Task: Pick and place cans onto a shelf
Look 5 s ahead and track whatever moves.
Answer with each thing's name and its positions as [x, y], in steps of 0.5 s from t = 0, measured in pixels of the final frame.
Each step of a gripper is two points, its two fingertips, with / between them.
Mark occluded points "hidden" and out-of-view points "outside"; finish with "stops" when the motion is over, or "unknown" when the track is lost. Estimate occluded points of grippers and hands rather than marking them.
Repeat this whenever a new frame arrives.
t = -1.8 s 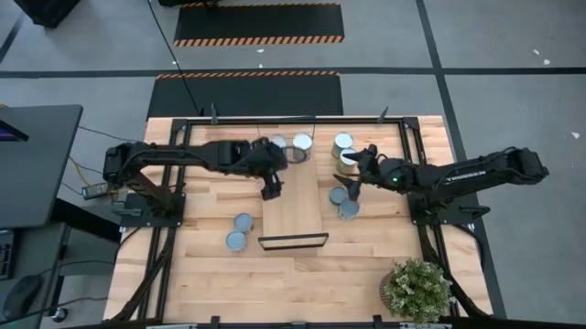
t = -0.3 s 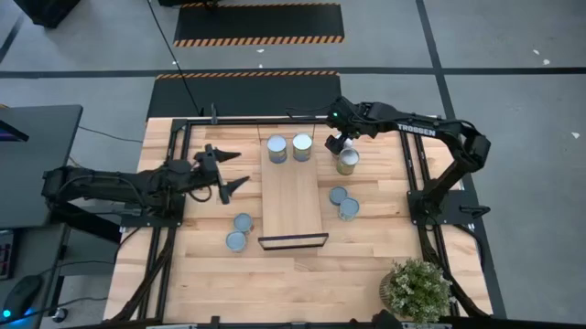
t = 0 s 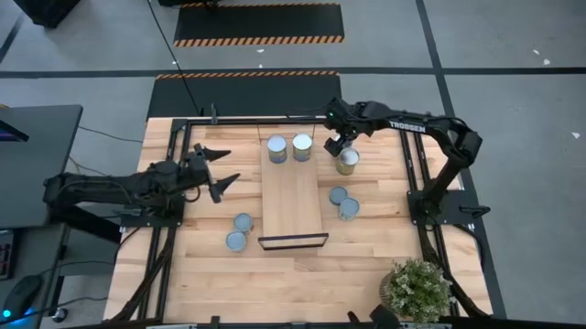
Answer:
tall green can: [342, 146] [342, 146] [342, 146] [340, 142] hidden hidden hidden [305, 167] [304, 164] hidden hidden
robot's right gripper: [331, 145]/[345, 130] [334, 148]/[348, 134] [337, 149]/[350, 138] [334, 146]/[345, 133] [322, 174]/[327, 156] [303, 190]/[304, 171] [302, 191]/[302, 169] [308, 180]/[310, 157] [307, 180]/[310, 158] [291, 176]/[291, 153] [292, 162]/[295, 140]

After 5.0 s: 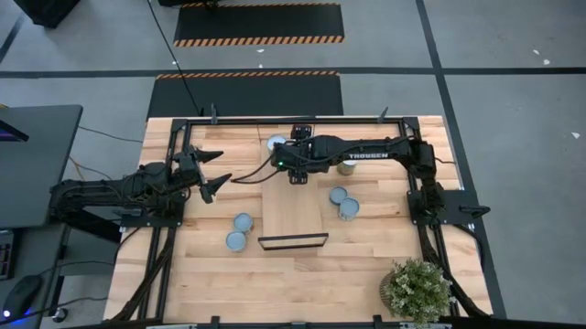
tall green can: hidden hidden hidden hidden [301, 164] [293, 164] [289, 164] [288, 164] [283, 165] stops
robot's right gripper: [292, 162]/[295, 140] [304, 161]/[309, 138] [321, 161]/[333, 142] [330, 155]/[344, 138] [305, 166]/[317, 147] [307, 161]/[318, 140] [297, 158]/[306, 136] [304, 162]/[310, 140] [295, 161]/[299, 140] [307, 160]/[312, 138] [330, 157]/[343, 140]

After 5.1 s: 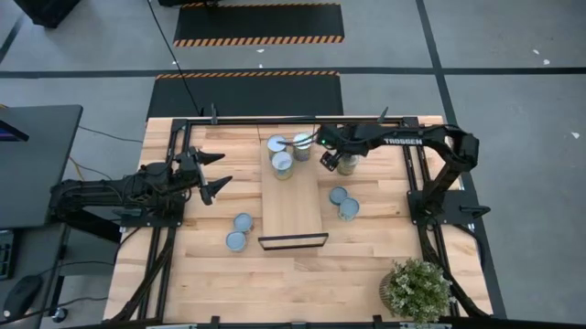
tall green can: [347, 162] [348, 162] [343, 163] [332, 163] [321, 164] hidden hidden hidden hidden hidden hidden
robot's right gripper: [330, 155]/[345, 140] [339, 162]/[357, 151] [343, 170]/[361, 159] [343, 169]/[357, 160] [324, 168]/[334, 154] [305, 186]/[308, 168] [305, 195]/[305, 175] [310, 190]/[311, 168] [311, 174]/[314, 151] [311, 175]/[315, 152] [300, 172]/[304, 149]

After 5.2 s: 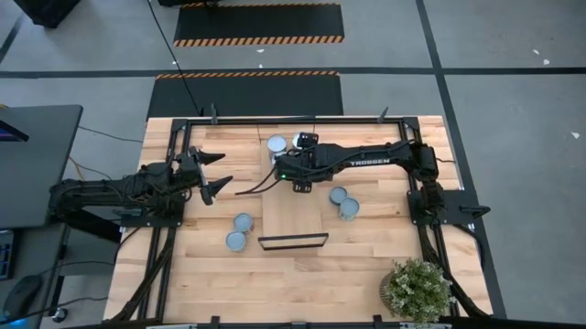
robot's right gripper: [298, 170]/[302, 147] [297, 166]/[301, 143] [305, 152]/[311, 130] [317, 136]/[329, 117] [314, 140]/[327, 124] [311, 140]/[323, 124] [318, 149]/[331, 132] [315, 158]/[328, 141] [330, 175]/[341, 156] [335, 198]/[347, 181] [328, 196]/[339, 180]

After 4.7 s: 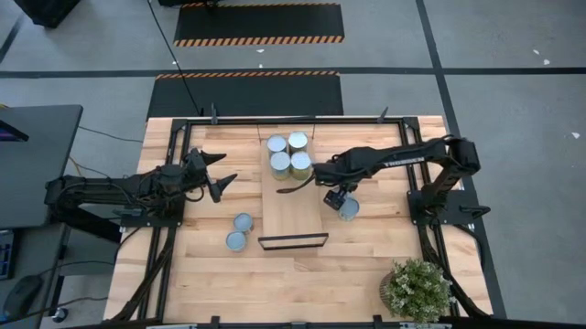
short silver can: [236, 242] [236, 242] [236, 242] [236, 242] hidden hidden hidden hidden [246, 219] [270, 201] [279, 194]
robot's left gripper: [226, 155]/[237, 173] [231, 162]/[239, 183] [238, 182]/[238, 202] [218, 209]/[227, 225] [210, 243]/[226, 256] [218, 245]/[235, 260] [232, 236]/[248, 250] [229, 238]/[240, 251] [227, 218]/[235, 234] [270, 188]/[267, 205] [281, 185]/[274, 200]
robot's right gripper: [336, 198]/[348, 181] [330, 194]/[341, 176] [326, 182]/[334, 161] [323, 173]/[332, 152] stops

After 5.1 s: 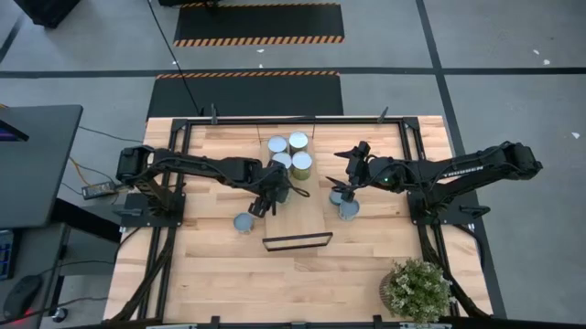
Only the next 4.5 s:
robot's left gripper: [282, 185]/[275, 201] [282, 183]/[277, 202] [281, 182]/[278, 201] [276, 179]/[274, 202] [271, 177]/[272, 200] [247, 200]/[249, 223] [228, 214]/[227, 238] [225, 213]/[230, 236] [240, 213]/[247, 234] [244, 216]/[250, 234]

